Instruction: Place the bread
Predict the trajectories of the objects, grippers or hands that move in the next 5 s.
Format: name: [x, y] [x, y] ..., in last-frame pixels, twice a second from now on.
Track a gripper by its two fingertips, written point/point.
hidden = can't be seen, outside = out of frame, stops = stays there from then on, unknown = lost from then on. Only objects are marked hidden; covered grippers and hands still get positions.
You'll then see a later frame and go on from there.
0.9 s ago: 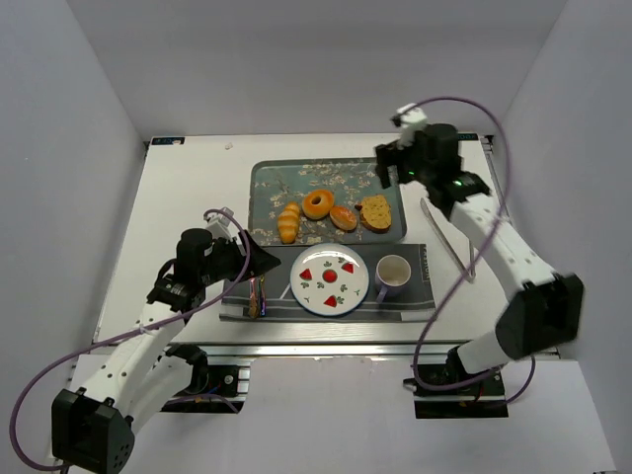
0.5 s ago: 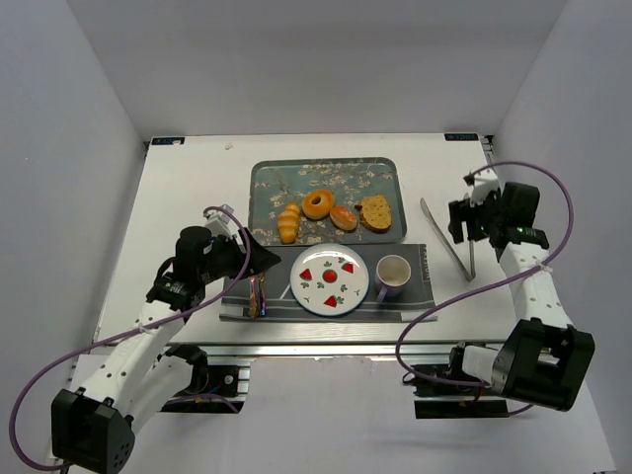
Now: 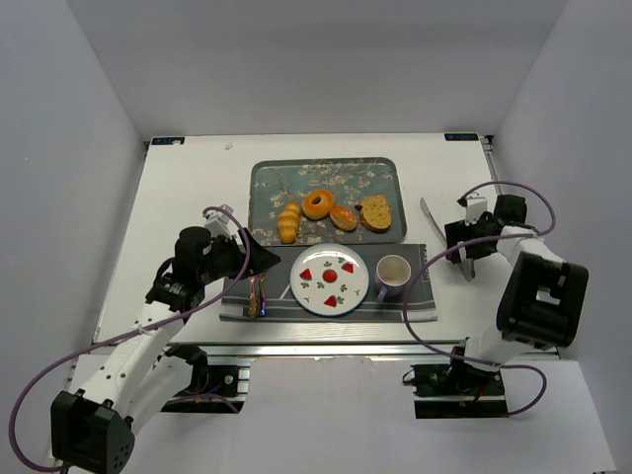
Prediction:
metal tongs: [454, 238] [451, 228] [444, 190] [390, 194] [379, 210] [370, 221] [362, 224] [354, 245] [357, 248] [357, 223] [350, 212]
oval bread roll: [343, 218] [343, 218] [343, 218] [343, 218] [343, 218] [340, 220] [332, 226] [324, 256] [325, 265] stops
robot's left gripper: [264, 261]/[279, 257] [264, 262]/[279, 258] [263, 262]/[278, 258] [264, 261]/[280, 257] [269, 259]/[285, 254] [271, 250]/[287, 247] [270, 248]/[286, 245] [267, 246]/[283, 243] [264, 249]/[280, 246] stops
robot's right gripper: [448, 256]/[474, 249] [451, 246]/[466, 242] [449, 212]/[458, 208] [402, 210]/[412, 200] [390, 223]/[400, 210] [391, 235]/[397, 228] [393, 222]/[395, 213] [381, 239]/[377, 231] [382, 248]/[375, 230] [381, 227]/[380, 213] [369, 210]/[370, 196]

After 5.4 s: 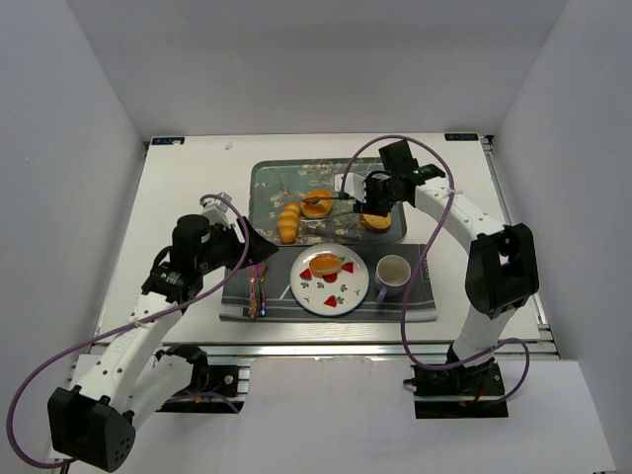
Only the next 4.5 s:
metal tongs: [343, 208] [347, 205] [355, 205] [363, 244] [364, 283] [368, 280] [364, 276] [429, 219] [449, 224] [449, 233]
bagel: [317, 203] [318, 202] [321, 200] [326, 245] [329, 292] stops
robot's right gripper: [365, 211]/[365, 197] [370, 207]/[370, 193] [371, 206]/[372, 197] [390, 242]/[388, 232] [390, 275]/[386, 266] [387, 274]/[380, 260] [383, 268]/[381, 263] [442, 210]/[446, 207] [455, 243]/[461, 243] [448, 250]/[475, 247]

